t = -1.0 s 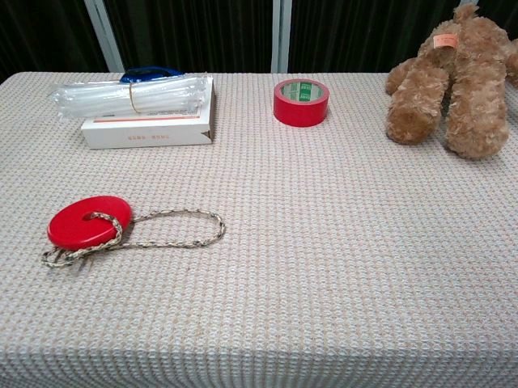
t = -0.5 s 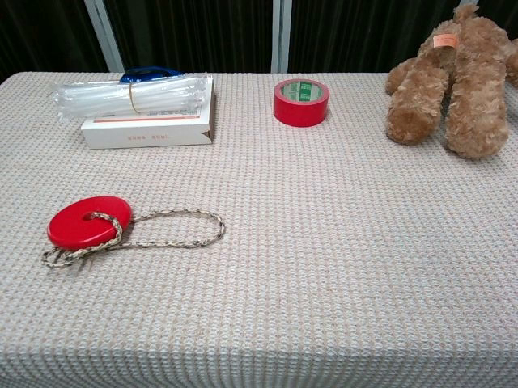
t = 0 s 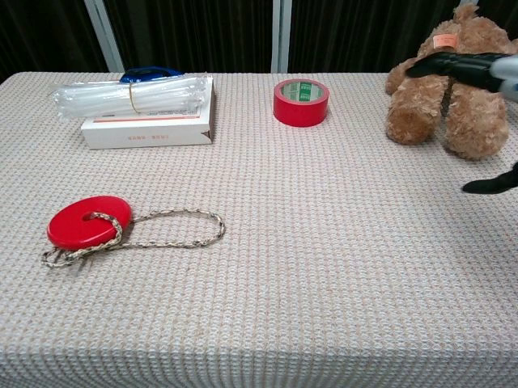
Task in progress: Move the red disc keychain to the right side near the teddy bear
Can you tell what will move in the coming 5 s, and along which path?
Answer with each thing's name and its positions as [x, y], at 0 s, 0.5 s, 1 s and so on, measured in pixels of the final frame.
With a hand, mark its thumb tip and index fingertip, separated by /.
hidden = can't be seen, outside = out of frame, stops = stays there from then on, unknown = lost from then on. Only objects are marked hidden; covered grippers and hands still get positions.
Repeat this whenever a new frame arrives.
red disc keychain with braided cord: [102, 227] [102, 227] [102, 227] [102, 227] [102, 227] [102, 227] [112, 226] [142, 219] [233, 210] [388, 207] [477, 206]
five-fingered robot hand: [463, 189]/[406, 73] [278, 234]/[205, 137] [228, 263]/[153, 184] [223, 262]/[158, 196] [223, 262]/[162, 199] [220, 255]/[164, 195] [227, 225]/[216, 216] [297, 191]/[294, 188] [376, 165]/[374, 161] outside outside

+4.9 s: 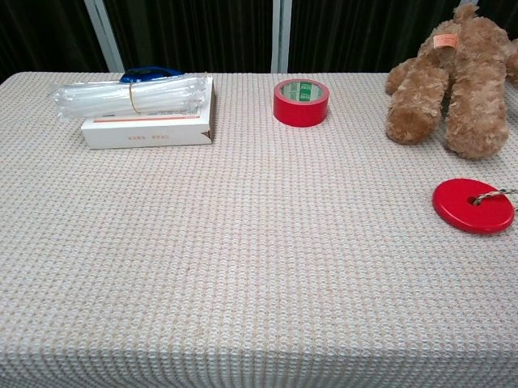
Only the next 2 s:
red disc keychain with braided cord: [474, 206] [487, 207] [487, 207] [485, 204] [482, 204]
five-fingered robot hand: outside outside [477, 91]/[473, 89] [470, 167]/[435, 105] outside

